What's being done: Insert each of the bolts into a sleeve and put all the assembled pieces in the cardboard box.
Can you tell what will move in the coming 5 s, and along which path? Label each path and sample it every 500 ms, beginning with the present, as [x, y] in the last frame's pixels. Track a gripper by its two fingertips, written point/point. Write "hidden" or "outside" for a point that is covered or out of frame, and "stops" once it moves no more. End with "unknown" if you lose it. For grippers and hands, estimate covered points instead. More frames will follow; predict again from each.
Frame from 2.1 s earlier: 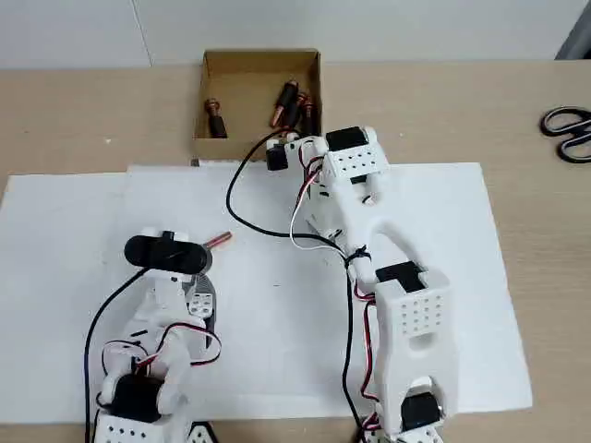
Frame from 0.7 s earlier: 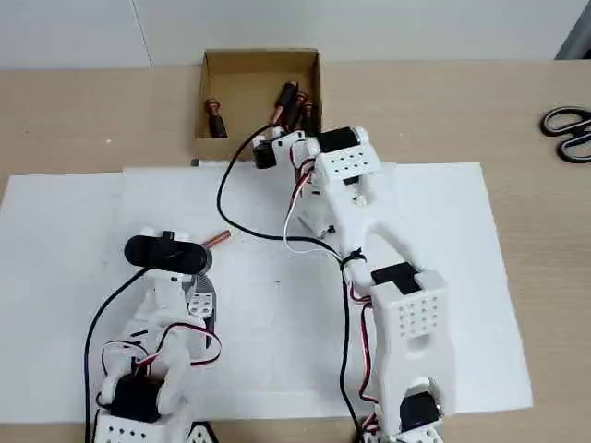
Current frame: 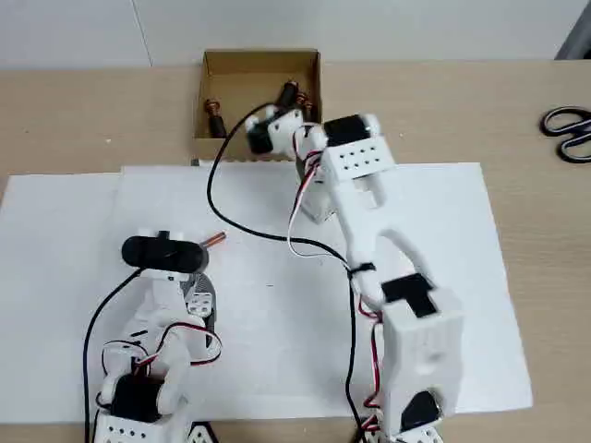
left gripper: [193, 247]/[201, 249] [161, 230]/[170, 230] [156, 156]/[167, 156] [157, 175]/[174, 170] [185, 238]/[203, 221] [190, 243]/[222, 208] [191, 246]/[224, 211] [197, 245]/[227, 206] [211, 261]/[228, 223] [205, 264]/[222, 228] [190, 262]/[205, 227]
right gripper: [321, 205]/[337, 196] [362, 199]/[379, 193] [388, 242]/[404, 235] [421, 263]/[438, 258] [422, 263]/[439, 258] [422, 263]/[439, 258] [422, 263]/[439, 258] stops

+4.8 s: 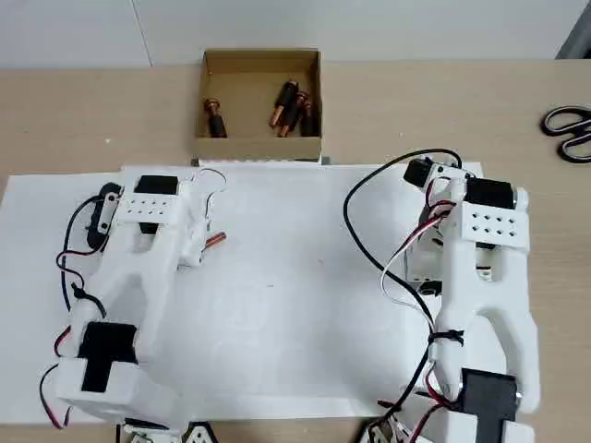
copper bolt: [198, 251] [198, 251] [187, 249] [183, 251] [183, 253] [183, 253] [180, 256] [178, 258] stops
white paper sheet: [251, 281] [251, 281] [243, 279] [238, 279] [237, 280] [236, 282] [234, 288] stops
left gripper: [190, 262]/[205, 227] [189, 263]/[205, 227] [179, 262]/[194, 226] [173, 265]/[188, 229] [172, 268]/[187, 232] [172, 265]/[186, 237] [170, 265]/[186, 241] [167, 266]/[189, 239] [164, 264]/[193, 234] [159, 264]/[189, 231] [154, 262]/[182, 229]

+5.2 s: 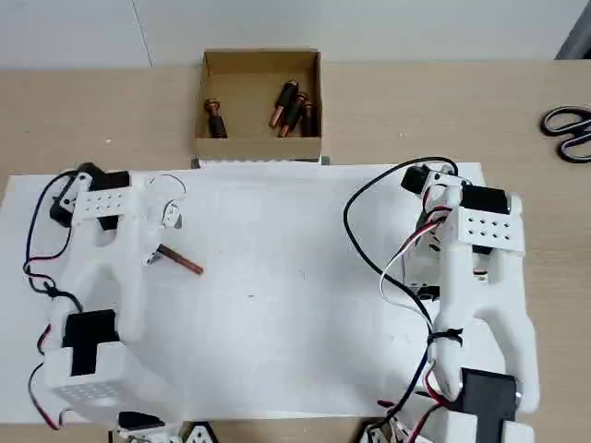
copper bolt: [175, 256] [173, 255] [171, 254] [171, 235] [158, 218] [157, 231] [164, 241] [173, 242] [195, 246] [223, 252] [230, 249]
left gripper: [152, 261]/[179, 227] [153, 258]/[173, 233] [153, 254]/[167, 239] [153, 229]/[166, 217] [142, 204]/[155, 195] [139, 210]/[155, 202] [141, 222]/[159, 216] [145, 226]/[164, 220] [167, 229]/[186, 223] [199, 232]/[218, 226] [204, 230]/[224, 224]
right gripper: [420, 263]/[437, 258] [420, 263]/[437, 258] [420, 263]/[437, 258] [433, 249]/[451, 247] [436, 253]/[455, 251] [397, 273]/[414, 266] [323, 279]/[339, 268] [270, 281]/[285, 268] [255, 286]/[270, 273] [254, 292]/[269, 279] [253, 293]/[268, 280]

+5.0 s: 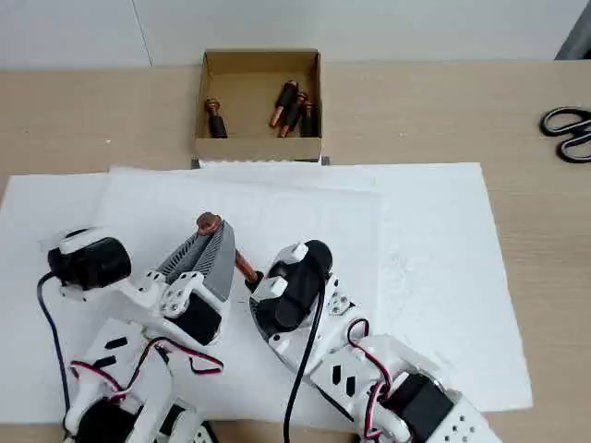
copper bolt: [230, 249] [243, 261] [257, 284] [257, 282] [262, 292] [276, 281] [341, 248] [371, 235] hidden hidden hidden
black sleeve: [259, 286] [261, 287] [260, 288] [260, 286] [260, 288] [273, 278] hidden hidden hidden hidden hidden
left gripper: [204, 230]/[224, 224] [221, 244]/[240, 238] [240, 274]/[259, 276] [239, 273]/[269, 295] [214, 263]/[260, 290] [146, 244]/[157, 246] [134, 238]/[144, 240] [146, 236]/[156, 238] [168, 238]/[178, 240] [186, 241]/[195, 243] [189, 242]/[199, 244]
right gripper: [253, 293]/[268, 280] [255, 293]/[270, 281] [253, 294]/[268, 281] [254, 293]/[269, 280] [254, 293]/[269, 281] [267, 283]/[282, 271] [333, 248]/[350, 239] [363, 233]/[380, 226] [356, 202]/[374, 196] [343, 152]/[359, 146] [314, 115]/[329, 109]

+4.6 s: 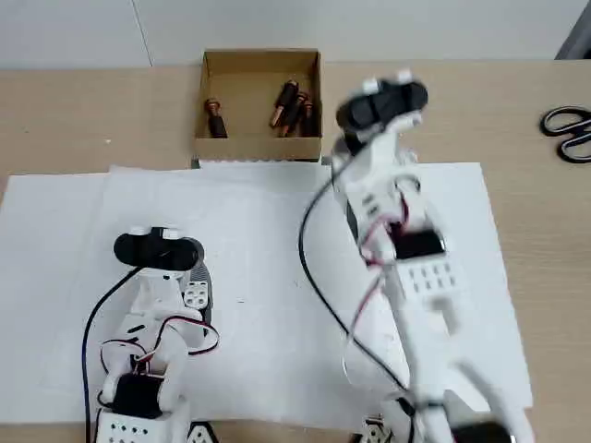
copper bolt: hidden hidden hidden hidden [239, 120] [226, 118] stops
black sleeve: hidden hidden hidden hidden [239, 117] [226, 116] stops
right gripper: [340, 142]/[356, 136] [307, 108]/[323, 103] [278, 82]/[293, 78] [263, 90]/[281, 83] [247, 101]/[278, 88] [257, 98]/[289, 87] [282, 85]/[314, 76] [336, 96]/[368, 90] [401, 123]/[431, 123] [430, 172]/[456, 175] [404, 234]/[425, 234]

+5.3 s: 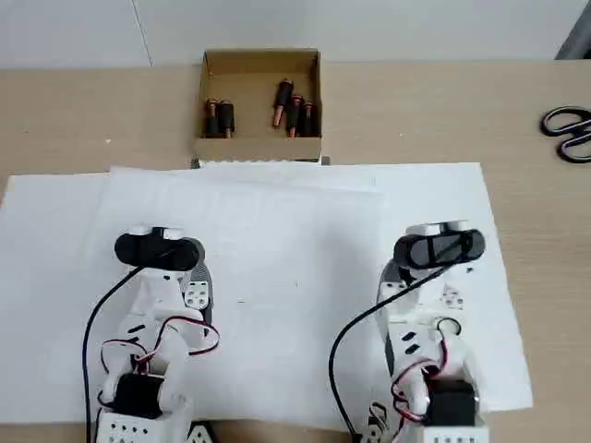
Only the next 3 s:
right gripper: [394, 262]/[409, 261] [390, 284]/[400, 282] [405, 286]/[415, 286] stops

